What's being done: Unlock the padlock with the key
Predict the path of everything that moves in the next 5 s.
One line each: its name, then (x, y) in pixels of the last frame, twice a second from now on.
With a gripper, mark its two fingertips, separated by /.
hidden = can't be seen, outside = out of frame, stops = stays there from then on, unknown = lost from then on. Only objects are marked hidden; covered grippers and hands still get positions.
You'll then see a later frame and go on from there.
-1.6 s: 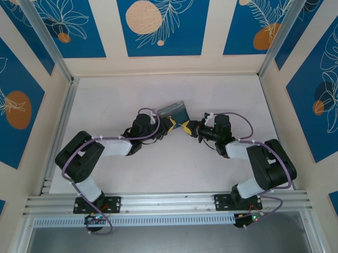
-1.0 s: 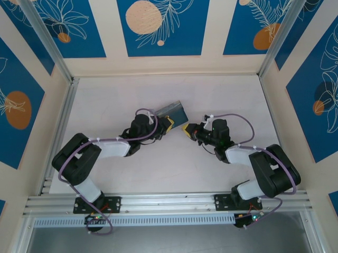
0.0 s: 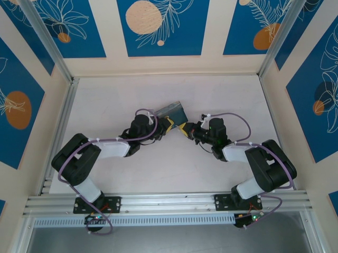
blue Starry Night tin box: (170, 116) (169, 116) (168, 116) (167, 118) (164, 122) stops
small blue padlock: (172, 123) (172, 123) (171, 122) (170, 124) (166, 127) stops
small silver key: (178, 126) (178, 126) (177, 125) (178, 124) (178, 126) (172, 131) stops
robot's left gripper: (172, 123)/(172, 123) (172, 124)/(172, 123) (171, 123)/(171, 122) (170, 123)/(170, 123) (166, 127)/(166, 127) stops
robot's right gripper: (181, 126)/(181, 126) (179, 126)/(179, 126) (179, 126)/(179, 126) (181, 122)/(181, 122) (180, 126)/(180, 126) (174, 131)/(174, 131) (173, 132)/(173, 132) (173, 132)/(173, 132) (176, 130)/(176, 130) (175, 131)/(175, 131) (173, 130)/(173, 130)

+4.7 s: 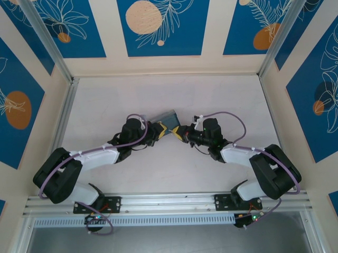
blue Starry Night tin box: (163, 123) (162, 123) (162, 123) (162, 123) (161, 123) (161, 123) (160, 122) (159, 122) (158, 121) (156, 120) (155, 117)
small blue padlock: (165, 128) (165, 128) (165, 128) (164, 128) (164, 128) (164, 128) (163, 128) (162, 126) (162, 126) (160, 124) (159, 123)
small silver key: (172, 131) (172, 132) (172, 133) (172, 134) (171, 133) (170, 132) (168, 131) (167, 130) (166, 129) (165, 127) (164, 124)
robot's left gripper: (165, 129)/(165, 128) (164, 129)/(164, 128) (164, 129)/(164, 128) (163, 129)/(164, 128) (163, 129)/(164, 128) (163, 129)/(164, 128) (163, 129)/(163, 128) (162, 128)/(163, 127) (162, 127)/(162, 126) (160, 126)/(160, 125) (160, 123)/(160, 122)
robot's right gripper: (174, 131)/(174, 131) (172, 130)/(172, 130) (174, 133)/(174, 133) (174, 134)/(174, 134) (173, 133)/(173, 133) (172, 131)/(172, 131) (171, 131)/(171, 131) (169, 129)/(169, 129) (169, 129)/(169, 129) (166, 127)/(166, 127) (167, 122)/(167, 122)

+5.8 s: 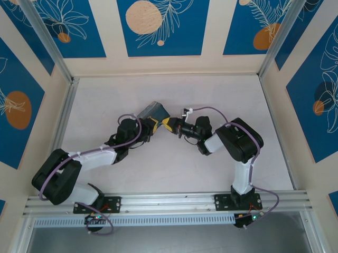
blue Starry Night tin box: (151, 117) (151, 114) (154, 111) (156, 112) stops

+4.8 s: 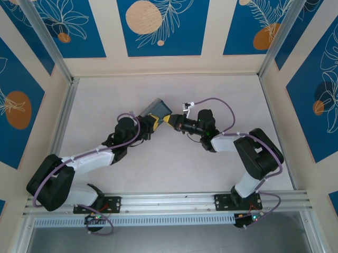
blue Starry Night tin box: (153, 114) (156, 113) (160, 113) (160, 110) (158, 104) (158, 107) (159, 112) (160, 117) stops
small blue padlock: (158, 119) (160, 120) (163, 122) (163, 116) (161, 112) (161, 114) (163, 118) (164, 123) (165, 125) stops
small silver key: (163, 120) (164, 122) (167, 123) (167, 118) (165, 114) (165, 116) (166, 121) (168, 126) (169, 128) stops
robot's left gripper: (158, 120)/(158, 119) (160, 121)/(160, 120) (163, 122)/(163, 122) (163, 117)/(163, 116) (163, 113)/(163, 112) (162, 114)/(162, 114) (163, 120)/(163, 120) (164, 126)/(165, 125) stops
robot's right gripper: (164, 119)/(164, 119) (166, 120)/(166, 120) (168, 123)/(168, 123) (169, 118)/(169, 118) (165, 112)/(165, 112) (164, 114)/(164, 114) (165, 116)/(167, 120) (170, 119)/(173, 124) (171, 122)/(173, 126) (171, 125)/(172, 128) (167, 125)/(167, 126)

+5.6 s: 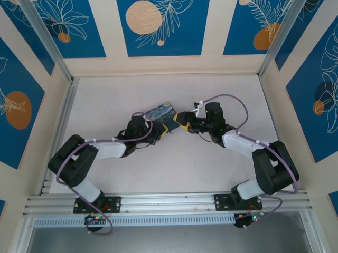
blue Starry Night tin box: (162, 119) (166, 120) (167, 121) (166, 120) (166, 119) (168, 119) (170, 120) (168, 117) (166, 113) stops
small blue padlock: (167, 130) (170, 129) (171, 129) (171, 129) (171, 129) (171, 134) (173, 135) (173, 132) (172, 129) stops
small silver key: (171, 132) (173, 134) hidden hidden hidden (174, 139) (176, 141) (174, 138) (172, 135) stops
robot's left gripper: (166, 130)/(167, 129) (170, 129)/(170, 129) (171, 130)/(171, 129) (171, 129)/(171, 129) (171, 129)/(172, 129) (170, 136)/(171, 136) (170, 138)/(174, 135) (161, 140)/(171, 133) (152, 139)/(166, 132) (149, 129)/(164, 122) (147, 121)/(161, 114)
robot's right gripper: (174, 119)/(179, 123) (172, 135)/(179, 133) (173, 135)/(179, 132) (172, 134)/(176, 132) (173, 133)/(175, 133) (179, 134)/(188, 133) (177, 137)/(185, 140) (177, 134)/(184, 138) (175, 112)/(180, 116) (178, 125)/(183, 128) (174, 128)/(179, 130)

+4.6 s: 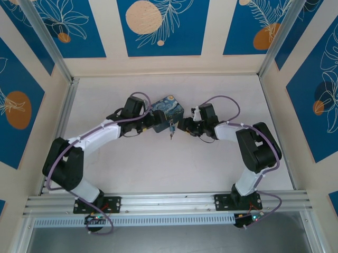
robot's left gripper: (149, 126)/(164, 119) (146, 121)/(161, 114) (146, 120)/(160, 112) (145, 119)/(158, 111) (144, 119)/(158, 111) (140, 118)/(155, 112) (140, 118)/(155, 112) (140, 118)/(155, 112) (140, 118)/(155, 112) (139, 119)/(155, 113) (140, 124)/(157, 121)
robot's right gripper: (177, 126)/(183, 129) (172, 129)/(178, 130) (170, 130)/(175, 131) (172, 129)/(173, 130) (177, 130)/(182, 131) (176, 128)/(181, 130) (172, 128)/(176, 129) (172, 128)/(175, 129) (171, 128)/(172, 128) (173, 129)/(174, 129) (174, 129)/(174, 129)

